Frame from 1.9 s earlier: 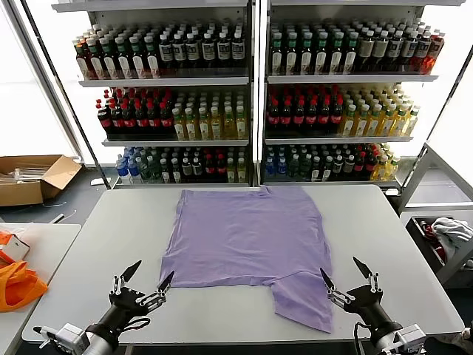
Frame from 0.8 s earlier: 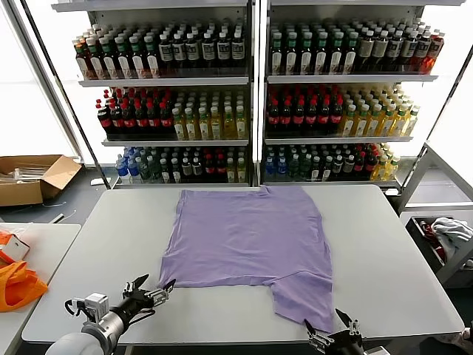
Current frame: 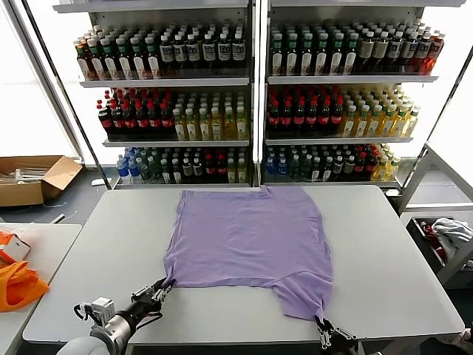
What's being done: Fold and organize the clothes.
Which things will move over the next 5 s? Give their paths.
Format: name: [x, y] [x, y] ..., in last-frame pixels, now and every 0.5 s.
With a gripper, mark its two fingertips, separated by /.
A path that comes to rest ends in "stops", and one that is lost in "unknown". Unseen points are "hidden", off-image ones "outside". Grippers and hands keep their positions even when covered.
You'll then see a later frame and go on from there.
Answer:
purple T-shirt: [253, 244] [253, 245] [250, 250] [249, 252] [246, 240] [245, 237] [245, 237] [245, 237] [247, 238] [245, 245] [245, 263]
robot's left gripper: [172, 282]/[177, 283] [175, 281]/[176, 281] [164, 282]/[165, 282] [160, 283]/[162, 283] [163, 256]/[164, 256] [167, 239]/[172, 239] [158, 247]/[178, 248] [160, 261]/[182, 262] [168, 265]/[174, 265] [166, 273]/[167, 273] [159, 289]/[160, 290]
robot's right gripper: [318, 322]/[315, 323] [316, 309]/[314, 310] [316, 317]/[314, 318] [320, 303]/[318, 304] [320, 252]/[318, 253] [304, 226]/[300, 227] [317, 235]/[297, 240] [331, 267]/[309, 270] [324, 273]/[319, 274] [323, 282]/[321, 283] [327, 303]/[325, 303]

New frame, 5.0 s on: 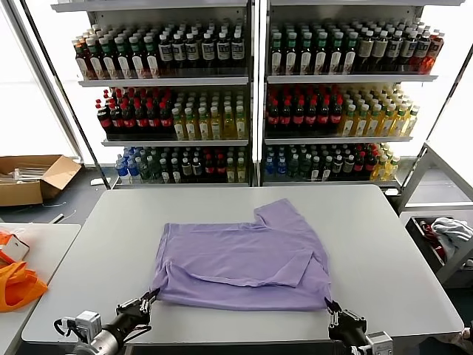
purple T-shirt: [245, 263] [241, 274] [240, 277] [240, 277] [240, 277] [240, 277] [240, 277] [239, 274] [239, 273] [239, 279] [239, 286]
robot's left gripper: [159, 289]/[160, 290] [145, 305]/[153, 307] [120, 280]/[146, 285] [130, 244]/[156, 251] [143, 228]/[166, 234] [146, 231]/[168, 236] [159, 238]/[172, 241] [165, 240]/[167, 240] [159, 229]/[160, 230] [154, 243]/[156, 243] [152, 280]/[157, 282]
robot's right gripper: [327, 303]/[325, 303] [326, 315]/[322, 316] [346, 272]/[323, 278] [329, 217]/[303, 225] [308, 200]/[286, 207] [297, 209]/[277, 215] [286, 214]/[279, 216] [283, 210]/[282, 210] [290, 204]/[288, 204] [304, 227]/[302, 227] [312, 264]/[307, 266]

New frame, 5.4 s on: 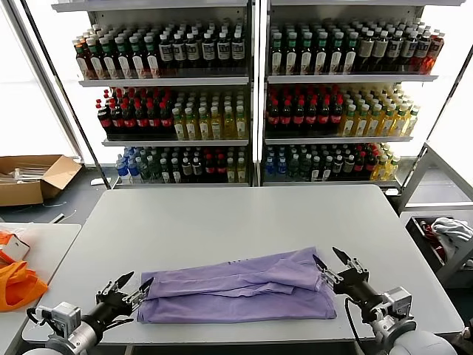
purple T-shirt: [239, 291] [239, 291] [240, 291] [237, 292] [178, 284] [161, 282] [177, 284] [183, 285] stops
robot's left gripper: [135, 272]/[154, 277] [132, 283]/[163, 284] [145, 293]/[163, 292] [154, 293]/[156, 293] [89, 259]/[91, 259] [91, 234]/[94, 234] [172, 254]/[174, 255] [196, 265]/[198, 266] [187, 254]/[203, 257] [137, 260]/[164, 258] [139, 273]/[160, 271]
robot's right gripper: [333, 251]/[314, 257] [345, 239]/[314, 251] [346, 239]/[315, 251] [347, 238]/[316, 250] [347, 237]/[315, 249] [345, 242]/[314, 253] [345, 248]/[314, 258] stops

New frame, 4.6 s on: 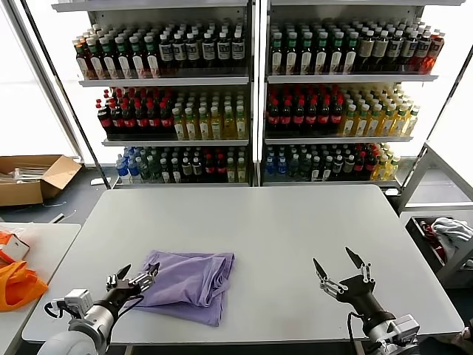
purple T-shirt: [184, 286] [185, 286] [185, 286] [122, 279] [121, 264] [183, 274] [208, 279] [210, 280] [215, 280] [252, 274] [262, 273]
robot's left gripper: [133, 264]/[161, 262] [143, 273]/[160, 271] [149, 274]/[152, 273] [84, 266]/[86, 265] [85, 238]/[87, 237] [225, 268]/[228, 268] [242, 249]/[260, 246] [201, 222]/[226, 217] [189, 224]/[214, 219] [187, 225]/[211, 220] [181, 226]/[206, 220]
robot's right gripper: [345, 251]/[314, 261] [344, 251]/[313, 260] [348, 251]/[316, 261] [346, 250]/[315, 260] [342, 250]/[311, 260] [343, 258]/[311, 267] [310, 276]/[281, 284] [256, 295]/[235, 297] [247, 289]/[242, 290] [293, 272]/[291, 272] [324, 260]/[310, 260]

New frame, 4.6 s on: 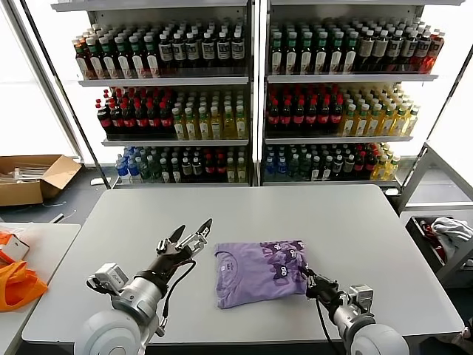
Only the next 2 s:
robot's left gripper: [186, 226]/[211, 220] [180, 226]/[205, 221] [175, 230]/[201, 224] [172, 231]/[198, 226] [160, 231]/[187, 227]
robot's right gripper: [299, 270]/[297, 270] [325, 254]/[307, 255] [287, 254]/[260, 259] [288, 241]/[259, 246] [355, 225]/[322, 228]

